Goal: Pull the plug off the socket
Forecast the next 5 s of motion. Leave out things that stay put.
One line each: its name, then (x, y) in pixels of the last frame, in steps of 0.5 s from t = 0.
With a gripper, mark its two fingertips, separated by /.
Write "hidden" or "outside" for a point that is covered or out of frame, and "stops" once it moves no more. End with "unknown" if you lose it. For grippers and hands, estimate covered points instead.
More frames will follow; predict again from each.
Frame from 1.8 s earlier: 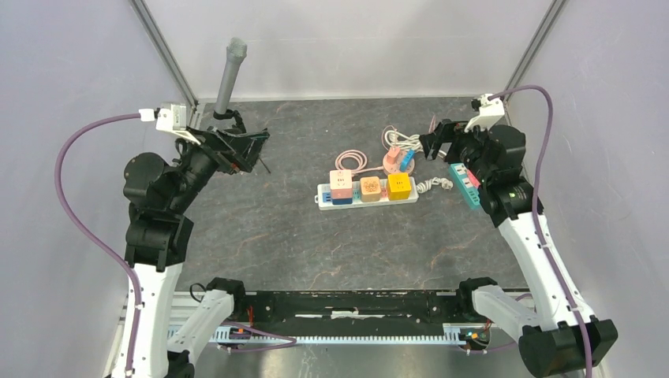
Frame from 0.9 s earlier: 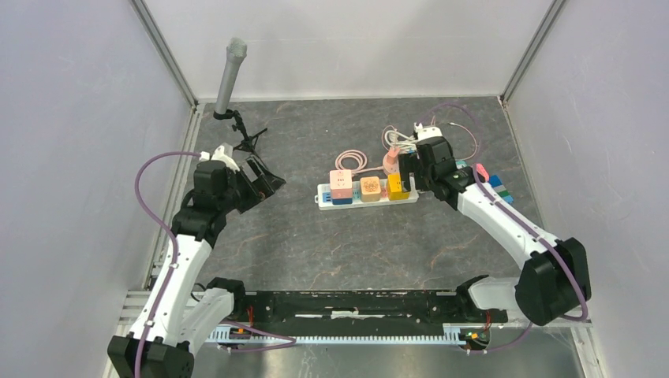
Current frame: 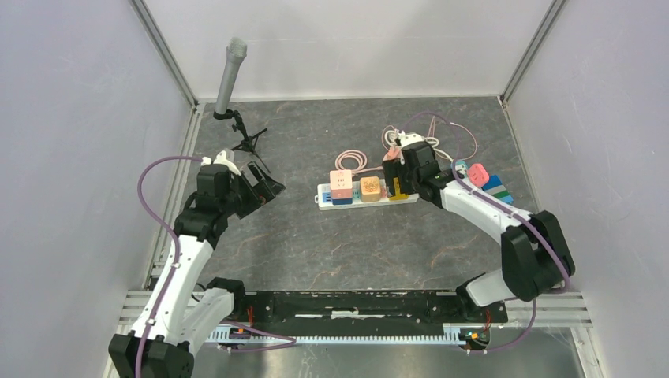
white power strip: (367, 194) (354, 202) (340, 209) (334, 212) stops
yellow cube plug: (398, 186) hidden (365, 205) (365, 205) (366, 206) (366, 206) hidden hidden hidden hidden (365, 192)
tan cube plug: (370, 189) (358, 197) (343, 205) (337, 208) stops
pink cube plug: (341, 184) (328, 193) (313, 203) (306, 207) stops
dark blue adapter: (342, 195) (329, 204) (314, 213) (308, 217) stops
robot's left gripper: (261, 200)/(282, 186) (277, 198)/(298, 188) (300, 184)/(322, 179) (327, 177)/(342, 174) (334, 197)/(340, 196) (334, 204)/(337, 204) (337, 204)/(337, 204) stops
robot's right gripper: (390, 187)/(417, 181) (384, 195)/(403, 191) (352, 210)/(376, 204) (353, 204)/(375, 199) (357, 203)/(375, 199) (357, 203)/(375, 199) (357, 203)/(374, 199) (357, 205)/(375, 201) (359, 204)/(376, 201) (360, 204)/(377, 200) (361, 200)/(379, 195)

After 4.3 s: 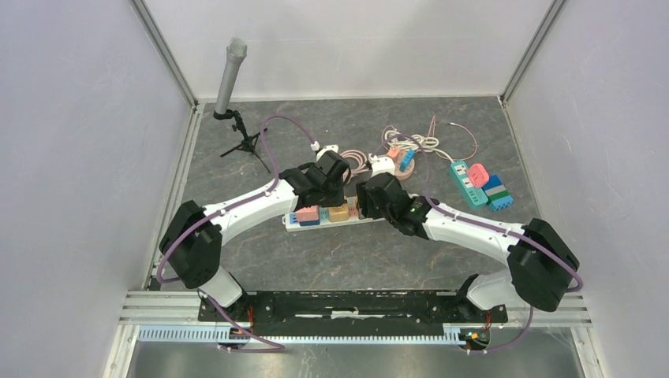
yellow cube plug: hidden hidden (369, 191) (407, 184) (419, 211) (407, 230) (416, 228) (424, 227) stops
robot's left gripper: (340, 202)/(340, 202) (340, 202)/(340, 202) (340, 202)/(340, 202) (341, 206)/(350, 206) (333, 186)/(358, 187) (289, 174)/(320, 173) (268, 182)/(298, 177) (257, 191)/(287, 184) (255, 209)/(282, 200) (264, 223)/(287, 215) (266, 224)/(288, 215)
robot's right gripper: (359, 204)/(377, 201) (358, 206)/(376, 201) (360, 194)/(378, 189) (403, 183)/(423, 182) (411, 209)/(429, 209) (401, 228)/(418, 228) (410, 230)/(435, 234) (420, 215)/(450, 220) (377, 209)/(403, 206) (332, 206)/(358, 198) (328, 211)/(351, 203)

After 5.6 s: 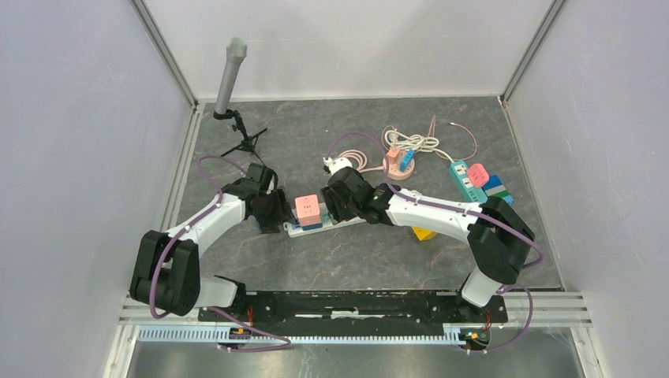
tan cube plug: hidden hidden (340, 208) (341, 207) (341, 206) (341, 205) (341, 204) (342, 202) hidden (369, 246) (381, 236)
robot's left gripper: (279, 229)/(296, 222) (287, 231)/(298, 225) (288, 231)/(297, 226) (288, 231)/(297, 226) (288, 230)/(296, 226) (288, 230)/(296, 226) (288, 230)/(296, 226) (287, 230)/(295, 225) (276, 220)/(287, 215) (264, 212)/(279, 206) (261, 213)/(279, 205)
robot's right gripper: (331, 214)/(348, 206) (331, 211)/(345, 205) (330, 211)/(346, 204) (331, 211)/(347, 203) (331, 211)/(352, 201) (331, 212)/(347, 204) (329, 207)/(346, 200) (331, 199)/(349, 192) (355, 231)/(371, 222) (361, 251)/(375, 242) (376, 244)/(394, 236)

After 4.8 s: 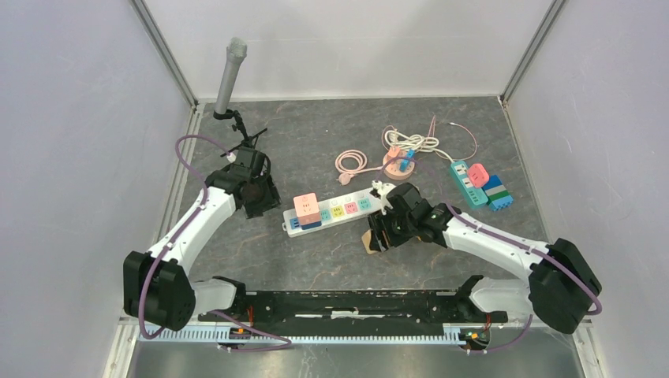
white power strip: (333, 211) (333, 211) (333, 211) (333, 211) (333, 211) (333, 211) (343, 215) stops
tan cube plug: (374, 241) (392, 229) (393, 227) (393, 227) (393, 227) hidden hidden hidden hidden hidden hidden
pink cube plug: (306, 208) (306, 208) (306, 208) (306, 208) (306, 208) hidden hidden (320, 217) hidden hidden hidden
dark blue adapter: (309, 218) (309, 218) (309, 218) (309, 218) (309, 218) hidden hidden (322, 226) stops
robot's left gripper: (262, 213)/(279, 206) (260, 213)/(279, 205) (255, 201)/(279, 190) (269, 201)/(292, 189) (256, 202)/(279, 188) (245, 209)/(267, 193) (270, 219)/(287, 207) (288, 222)/(301, 212) (297, 219)/(307, 211) (303, 216)/(309, 211) (305, 217)/(310, 214)
robot's right gripper: (372, 246)/(386, 239) (376, 240)/(399, 229) (359, 216)/(380, 205) (324, 220)/(344, 210) (287, 206)/(313, 191) (298, 215)/(318, 202) (313, 220)/(330, 207) stops

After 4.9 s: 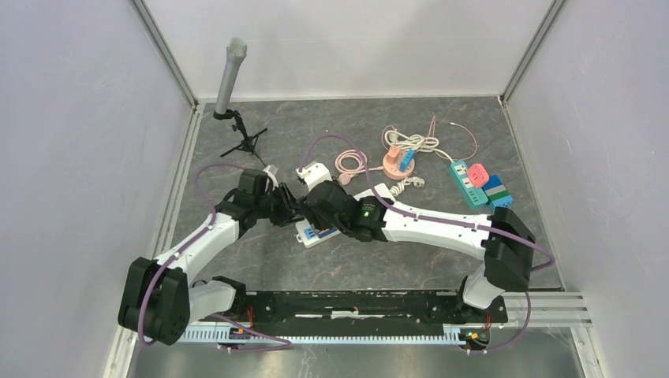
dark blue adapter: (322, 226) (324, 226) (325, 227) (326, 227) (327, 227) (328, 228) (330, 228) (333, 228) stops
robot's left gripper: (304, 218)/(310, 214) (306, 218)/(312, 215) (306, 218)/(312, 215) (306, 218)/(313, 215) (306, 219)/(313, 216) (306, 221)/(313, 218) (308, 222)/(315, 220) (311, 223)/(317, 220) (313, 225)/(319, 222) stops
robot's right gripper: (311, 217)/(328, 204) (313, 215)/(329, 204) (313, 214)/(336, 199) (318, 224)/(333, 212) (318, 223)/(334, 211) (319, 224)/(334, 211) (322, 226)/(336, 212) (323, 227)/(337, 212) (325, 229)/(338, 213) stops

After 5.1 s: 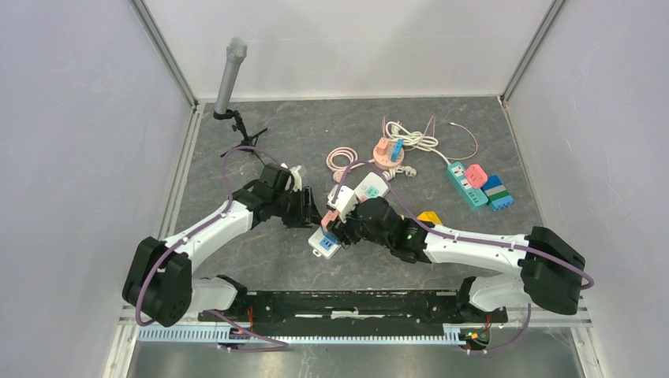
pink cube plug: (336, 219) (337, 219) (338, 218) (340, 219) (341, 221) (344, 218) (351, 204) (358, 189) (333, 195) (284, 219) (276, 231)
robot's left gripper: (312, 226)/(324, 224) (319, 223)/(327, 222) (323, 224)/(329, 223) (325, 225)/(331, 224) (328, 225)/(333, 225) (331, 226)/(336, 225) (331, 224)/(338, 223) (309, 190)/(330, 187) (226, 187)/(256, 172) (196, 201)/(224, 182) (204, 198)/(233, 181)
robot's right gripper: (328, 232)/(339, 214) (328, 231)/(340, 214) (330, 230)/(342, 213) (331, 232)/(342, 214) (333, 231)/(344, 213) (335, 230)/(347, 213) (329, 190)/(343, 172) (346, 184)/(363, 169) (313, 198)/(328, 184) (276, 226)/(286, 211) (269, 234)/(278, 221)

